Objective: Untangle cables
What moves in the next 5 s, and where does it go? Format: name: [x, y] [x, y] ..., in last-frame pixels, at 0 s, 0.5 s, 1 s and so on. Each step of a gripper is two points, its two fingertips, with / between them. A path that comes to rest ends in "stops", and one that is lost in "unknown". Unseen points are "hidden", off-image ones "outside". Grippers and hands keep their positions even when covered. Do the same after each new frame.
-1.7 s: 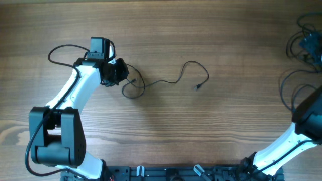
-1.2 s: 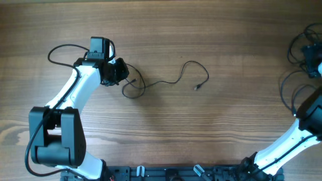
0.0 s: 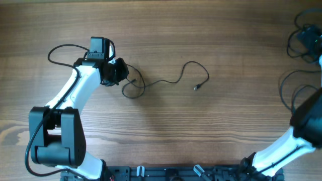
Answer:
thin black USB cable: [163, 80] [172, 79] [189, 78] [187, 78] [186, 97] [184, 100] [179, 108] [174, 120] [181, 95] [187, 76] [189, 75]
robot's left gripper: [127, 74]/[127, 74] [149, 65]/[149, 65] [175, 70]/[175, 70] [178, 65]/[179, 65] [192, 69]/[211, 80] [138, 43]/[160, 39] [115, 67]/[136, 58] [106, 67]/[128, 57] stops
robot's right gripper: [308, 32]/outside [251, 38]/[269, 53] [226, 57]/[244, 70] [222, 57]/[240, 70] [222, 57]/[240, 70] [206, 64]/[224, 74] [193, 72]/[194, 72] [183, 96]/[183, 96] [198, 29]/[198, 29] [186, 62]/[207, 59] [186, 50]/[209, 49]

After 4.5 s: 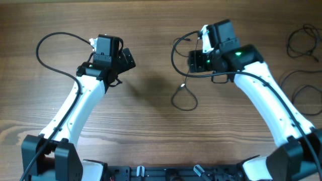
thin black USB cable: [187, 76] [189, 75] [191, 72] [194, 71] [212, 63] [268, 25] [239, 18] [256, 27] [252, 35] [250, 37] [250, 37]
robot's right gripper: [188, 61]/[207, 59] [186, 49]/[209, 48] [188, 53]/[203, 56] [197, 56]/[198, 56] [234, 19]/[235, 19] outside [235, 5]/[236, 5] [250, 18]/[260, 23] [230, 27]/[249, 38] [267, 19]/[294, 34] [274, 72]/[306, 83]

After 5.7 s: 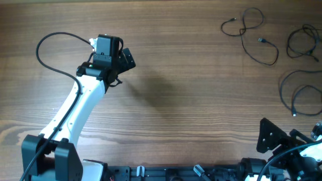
robot's left gripper: [105, 67]/[128, 58] [105, 67]/[128, 58] [105, 67]/[128, 57] [105, 67]/[128, 58] [105, 67]/[128, 58] [105, 67]/[128, 58] [105, 67]/[128, 57] [105, 67]/[128, 58] [105, 67]/[128, 58] [99, 62]/[124, 54] [75, 91]/[105, 83]
robot's right gripper: [263, 120]/[292, 131] [267, 116]/[300, 125] [252, 99]/[284, 103] [240, 89]/[271, 85] [238, 87]/[269, 81] [238, 90]/[268, 85] [244, 88]/[269, 92] [242, 90]/[268, 93] stops

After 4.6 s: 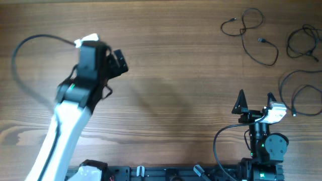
robot's left gripper: [93, 65]/[119, 56] [74, 101]/[104, 94] [82, 110]/[109, 105] [87, 102]/[111, 101] [95, 97]/[117, 96] [93, 96]/[117, 97] [97, 95]/[123, 99] stops

